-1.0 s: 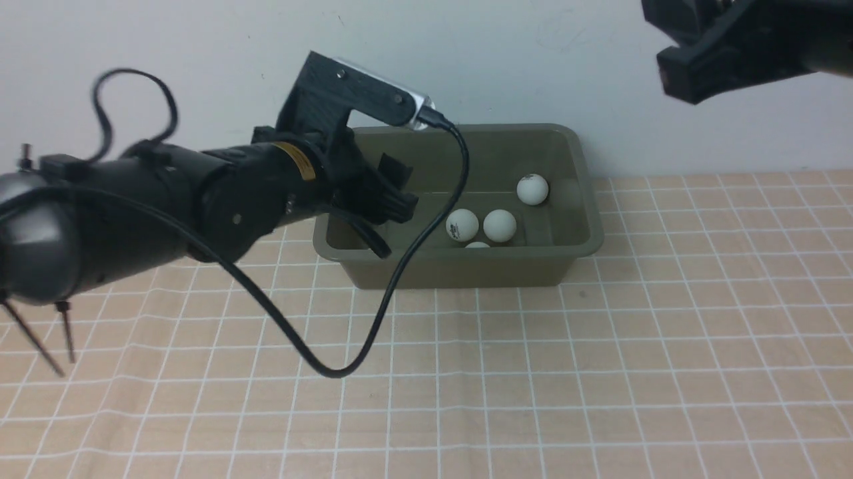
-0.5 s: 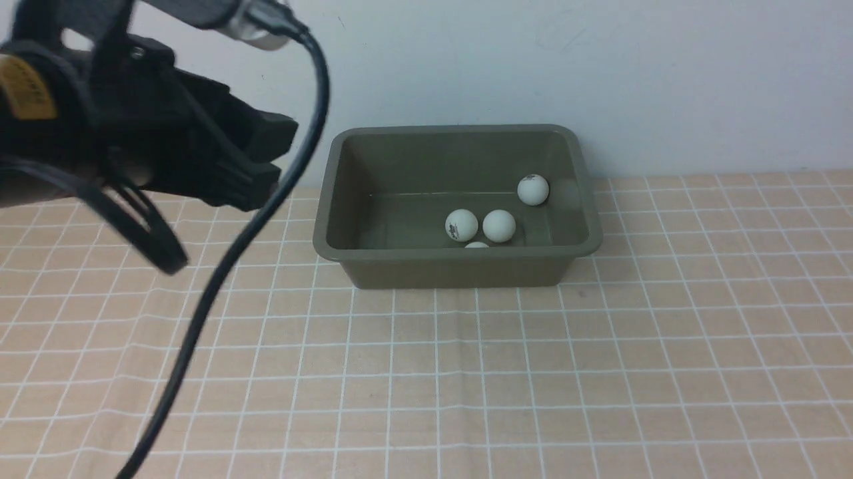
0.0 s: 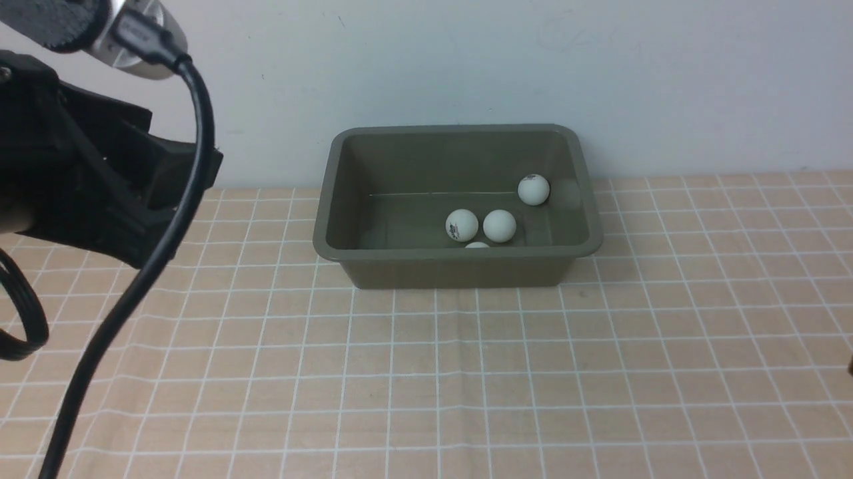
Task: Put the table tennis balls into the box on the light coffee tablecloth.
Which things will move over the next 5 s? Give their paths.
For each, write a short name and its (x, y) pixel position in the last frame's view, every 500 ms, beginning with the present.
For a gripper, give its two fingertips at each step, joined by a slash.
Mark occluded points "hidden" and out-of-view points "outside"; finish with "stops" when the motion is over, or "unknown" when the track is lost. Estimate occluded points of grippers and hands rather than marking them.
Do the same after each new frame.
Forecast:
robot's left gripper: (157, 134)/(207, 165) (156, 145)/(205, 176) (166, 150)/(215, 179) (169, 151)/(218, 180) (192, 160)/(240, 185) (198, 164)/(246, 188) (208, 167)/(255, 190) (221, 169)/(268, 190) outside/(19, 233) outside/(47, 422) outside
robot's right gripper: outside (829, 440)/outside outside/(827, 445) outside outside outside outside stops

